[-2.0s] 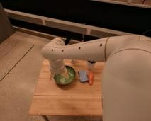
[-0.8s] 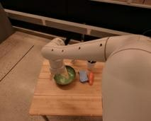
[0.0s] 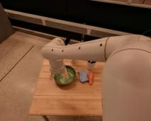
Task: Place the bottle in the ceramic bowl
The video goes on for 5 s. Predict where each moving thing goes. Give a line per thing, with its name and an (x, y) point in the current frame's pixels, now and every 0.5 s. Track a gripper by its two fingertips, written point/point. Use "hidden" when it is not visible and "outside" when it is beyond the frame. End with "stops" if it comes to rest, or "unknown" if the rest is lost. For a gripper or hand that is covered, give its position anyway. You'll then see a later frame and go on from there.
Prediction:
robot's right gripper: (52, 80)/(67, 78) (52, 80)/(67, 78) (57, 71)/(70, 67) (59, 60)/(73, 55) (59, 59)/(73, 55) (62, 53)/(75, 50) (65, 53)/(77, 50) (65, 55)/(76, 52) (66, 56)/(76, 52) (69, 60)/(80, 58) (72, 59)/(83, 57)

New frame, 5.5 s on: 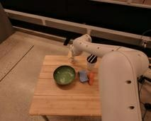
small clear bottle: (72, 57) (72, 57) (72, 57) (73, 57) (74, 56) (71, 56) (67, 54) (64, 54) (64, 55) (62, 56) (60, 61)
robot's right gripper: (68, 59)/(78, 55) (70, 59)/(79, 54) (68, 56)/(76, 52) (69, 56)/(75, 53) (73, 55)/(74, 54) (71, 54)/(72, 54) (66, 52)/(67, 52) (63, 52)/(64, 52) (64, 53)/(65, 53) (63, 54)/(64, 54) (58, 59)/(59, 59)

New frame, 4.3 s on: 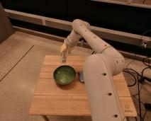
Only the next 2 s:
small clear bottle: (64, 55) (59, 59) (60, 64) (61, 69) (62, 73)
robot's right gripper: (64, 53)/(65, 53) (59, 57)/(60, 56) (59, 61)/(60, 61) (61, 68)/(62, 68) (60, 72)/(63, 71)

